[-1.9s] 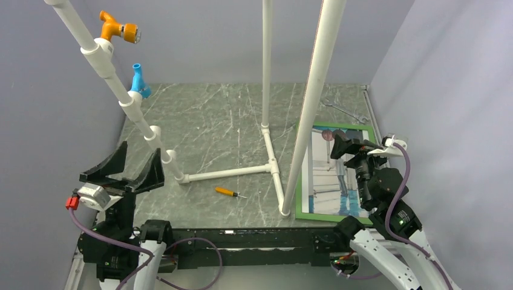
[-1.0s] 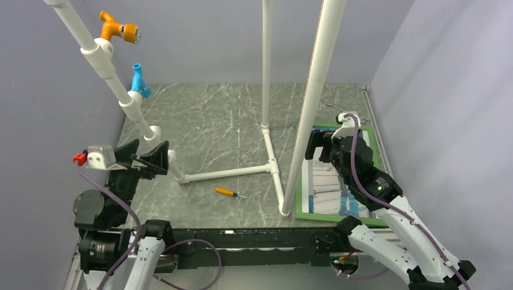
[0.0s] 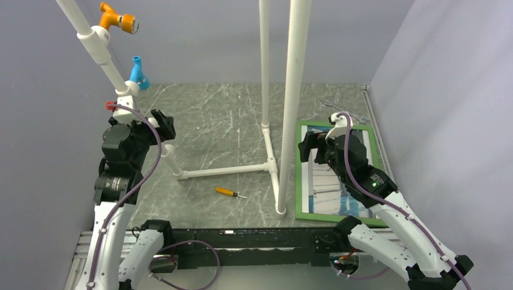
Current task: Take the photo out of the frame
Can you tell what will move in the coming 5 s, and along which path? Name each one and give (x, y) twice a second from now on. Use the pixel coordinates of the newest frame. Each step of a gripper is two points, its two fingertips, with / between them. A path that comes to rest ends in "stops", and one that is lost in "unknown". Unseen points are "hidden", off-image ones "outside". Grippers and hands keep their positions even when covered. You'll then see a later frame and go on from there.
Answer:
white pipe stand with taps: (218, 98) (226, 95) (247, 99) (249, 99) (250, 99) (250, 99) (250, 99) (250, 99) (242, 95) (238, 93) (237, 93)
robot's left gripper: (146, 121)/(172, 117) (159, 110)/(176, 109) (168, 108)/(192, 111) (168, 112)/(194, 117) (172, 137)/(195, 142) (222, 176)/(238, 185) (243, 180)/(262, 186) (240, 173)/(259, 175) (238, 165)/(256, 166) (240, 162)/(259, 164) (238, 161)/(257, 162)
robot's right gripper: (300, 144)/(325, 141) (284, 157)/(306, 151) (275, 169)/(293, 160) (281, 162)/(301, 156) (288, 160)/(310, 157) (284, 164)/(306, 165) (279, 161)/(298, 164) (273, 157)/(290, 159) (268, 149)/(283, 152) (266, 146)/(281, 148) (264, 144)/(279, 146)

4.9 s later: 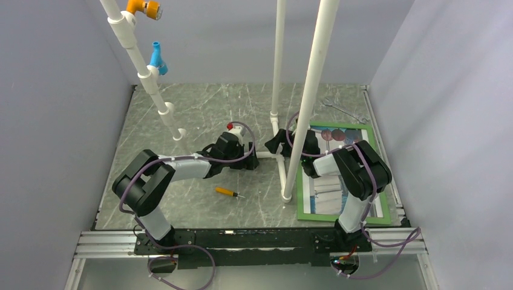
white pipe stand with taps: (237, 93) (232, 91) (228, 88) (225, 86) (223, 84) (221, 82) stops
robot's left gripper: (239, 161)/(258, 163) (235, 157)/(253, 157) (234, 152)/(253, 152) (233, 148)/(252, 147) (233, 144)/(251, 143) (234, 141)/(252, 139) (234, 138)/(252, 136) (235, 136)/(252, 134) (231, 139)/(248, 138) (242, 159)/(259, 160) (236, 162)/(253, 165)
robot's right gripper: (265, 144)/(280, 146) (262, 140)/(277, 142) (260, 136)/(275, 138) (259, 133)/(273, 135) (257, 130)/(272, 132) (255, 126)/(270, 129) (254, 123)/(269, 126) (254, 120)/(269, 124) (271, 126)/(286, 133) (292, 169)/(313, 176) (278, 178)/(297, 180)

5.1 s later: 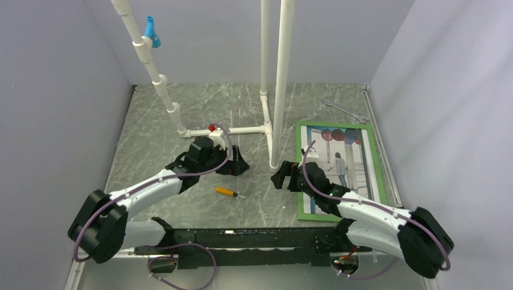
white pipe stand with taps: (221, 79) (221, 79) (220, 75) (220, 74) (219, 72) (215, 71) (207, 69) (206, 70) (217, 72) stops
robot's left gripper: (232, 163)/(249, 167) (220, 167)/(238, 170) (219, 167)/(236, 170) (219, 168)/(236, 170) (218, 170)/(235, 173) (218, 170)/(235, 173) (217, 169)/(235, 171) (250, 82)/(265, 90) (259, 91)/(274, 101) (234, 127)/(252, 135) (198, 143)/(219, 148)
robot's right gripper: (272, 177)/(291, 178) (265, 168)/(285, 170) (270, 156)/(288, 161) (270, 149)/(287, 155) (273, 140)/(289, 147) (272, 136)/(288, 143) (269, 134)/(284, 140) (278, 141)/(295, 143) (285, 146)/(304, 148) (271, 147)/(289, 148) (261, 150)/(280, 150)

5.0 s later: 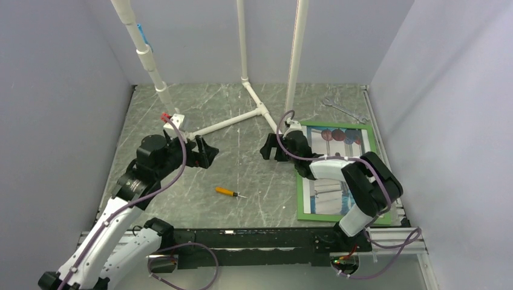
white pipe stand with taps: (221, 71) (223, 70) (231, 70) (238, 70) (243, 70) (246, 70) (251, 71) stops
robot's left gripper: (197, 144)/(218, 149) (199, 154)/(219, 158) (203, 155)/(221, 159) (208, 154)/(226, 158) (215, 153)/(232, 156) (218, 152)/(236, 154) (217, 148)/(236, 150) (221, 152)/(238, 155) (219, 157)/(235, 162) (232, 174)/(246, 180) (241, 181)/(255, 188)
robot's right gripper: (261, 150)/(279, 150) (267, 139)/(286, 142) (274, 129)/(292, 134) (278, 120)/(295, 127) (277, 120)/(293, 127) (273, 130)/(289, 135) (274, 134)/(290, 139) (273, 139)/(291, 144) (287, 155)/(308, 160) (297, 164)/(310, 167) (301, 166)/(307, 168)

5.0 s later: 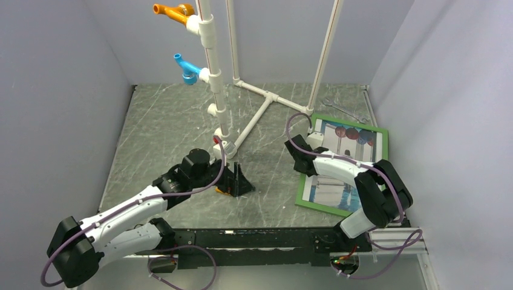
green picture frame with photo: (345, 169) (338, 169) (318, 169) (314, 168) (314, 168) (314, 168) (314, 169) (315, 169) (315, 169) (314, 168) (306, 163)
robot's left gripper: (241, 181)/(254, 188) (241, 182)/(255, 188) (245, 191)/(258, 194) (249, 193)/(262, 196) (247, 186)/(261, 189) (242, 185)/(257, 189) (243, 189)/(257, 193) (253, 189)/(267, 191) (266, 189)/(274, 190) (273, 188)/(276, 188) (265, 183)/(267, 183)
robot's right gripper: (301, 166)/(307, 168) (297, 167)/(301, 168) (275, 169)/(279, 170) (269, 160)/(269, 160) (268, 155)/(279, 158) (271, 161)/(278, 163) (274, 162)/(275, 162) (275, 160)/(277, 161) (276, 158)/(278, 159) (275, 158)/(278, 159) (271, 149)/(290, 152)

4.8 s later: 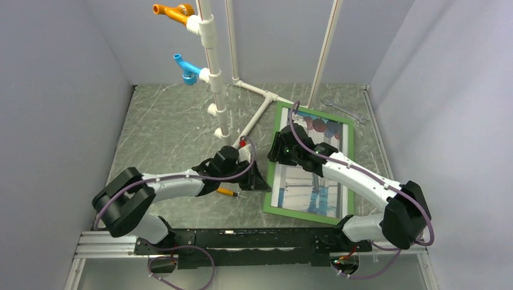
green picture frame with photo: (312, 165) (297, 160) (285, 156) (286, 155) (292, 155) (299, 147) (303, 147) (303, 147) (303, 147) stops
robot's left gripper: (269, 189)/(270, 189) (256, 169)/(258, 170) (247, 147)/(250, 149) (251, 145)/(254, 147) (259, 144)/(262, 146) (271, 145)/(273, 147) (281, 151)/(282, 152) (284, 153)/(286, 155) stops
robot's right gripper: (269, 155)/(281, 157) (292, 140)/(315, 144) (299, 144)/(324, 149) (313, 161)/(335, 170) (316, 180)/(321, 184) (299, 168)/(307, 173) (304, 155)/(316, 162) (312, 143)/(328, 150) (315, 137)/(332, 145) (312, 130)/(328, 138) (304, 124)/(318, 133)

